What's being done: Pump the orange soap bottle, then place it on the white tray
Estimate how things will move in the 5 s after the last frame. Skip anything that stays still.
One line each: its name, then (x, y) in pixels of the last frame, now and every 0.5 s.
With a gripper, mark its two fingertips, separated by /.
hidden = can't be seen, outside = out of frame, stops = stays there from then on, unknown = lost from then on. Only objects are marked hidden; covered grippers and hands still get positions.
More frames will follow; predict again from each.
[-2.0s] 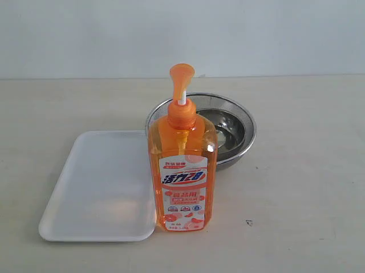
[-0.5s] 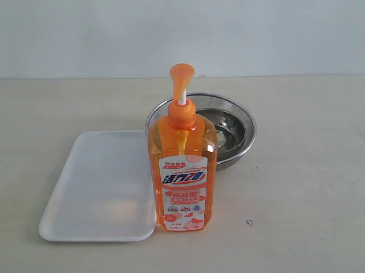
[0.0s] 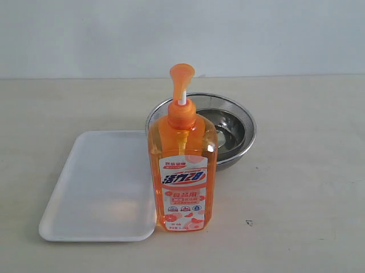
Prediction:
orange soap pump bottle: (182, 162) (182, 162) (182, 162) (182, 162) (182, 162) (183, 161) (185, 162) (216, 143) (271, 113) (325, 93) (330, 105)
robot's right gripper: outside (304, 85)/(304, 85) (198, 110)/(236, 85) (174, 121)/(210, 93) (154, 120)/(188, 92) (158, 120)/(187, 96) (164, 117)/(181, 102) (190, 88)/(210, 74) (275, 30)/(303, 22) (354, 2)/outside (341, 31)/outside

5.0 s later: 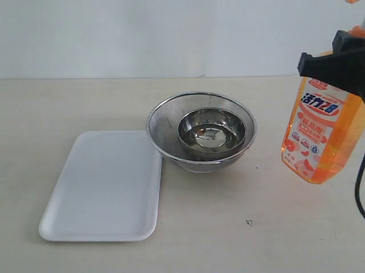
orange soap pump bottle: (330, 105) (316, 101) (308, 103) (300, 105) stops
robot's right gripper: (341, 31)/outside (325, 39)/(353, 40) (300, 48)/(325, 50) (299, 51)/(330, 54) (281, 64)/(349, 66) (282, 61)/(353, 61) (286, 77)/(358, 73) (280, 109)/(352, 105) (239, 136)/(301, 127) (240, 139)/(301, 125) (211, 171)/(265, 147)

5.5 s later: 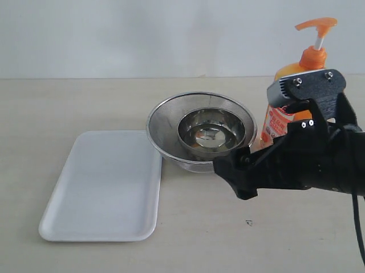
robot's right gripper: (218, 162)/(274, 142) (218, 179)/(273, 159) (282, 175)/(347, 158) (298, 149)/outside (294, 134)/(364, 122) (301, 120)/outside (308, 105)/outside (298, 102)/(359, 93) (285, 106)/(340, 96) (293, 106)/(347, 98) (278, 106)/(327, 99)

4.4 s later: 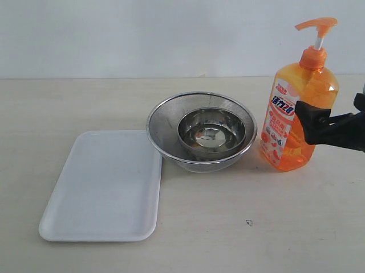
orange soap pump bottle: (298, 106) (298, 106) (298, 106) (299, 106) (300, 106) (302, 106) (297, 109) (291, 112) (288, 112) stops
robot's right gripper: (297, 106)/(353, 98) (280, 107)/(330, 99) (273, 102)/(319, 96) (272, 97)/(318, 91) (280, 96)/(311, 92) (280, 99)/(311, 92) (261, 103)/(295, 86) (264, 112)/(297, 92) (262, 114)/(294, 92) stops

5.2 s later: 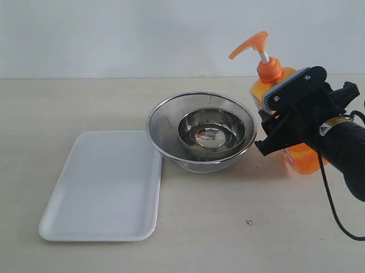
robot's left gripper: outside outside outside (22, 37)/(24, 36) (179, 10)/(181, 10) (228, 41)/(230, 41) (233, 36)/(235, 37) (250, 33)/(252, 34) (252, 41)/(254, 42) (252, 44)/(254, 44) (252, 48)/(254, 48)

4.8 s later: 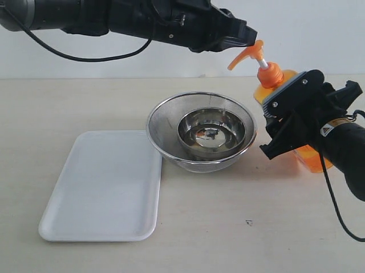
orange soap pump bottle: (291, 114) (293, 114) (295, 115) (299, 115) (292, 115) (287, 114) (286, 113) stops
robot's left gripper: (253, 45)/(256, 45) (250, 53)/(252, 53) (254, 56)/(256, 56) (257, 63)/(259, 64) (258, 62)/(260, 62) (243, 43)/(245, 44) (229, 44)/(231, 45) (244, 45)/(245, 48) (255, 31)/(257, 33) (262, 35)/(263, 36) (266, 42)/(268, 44)

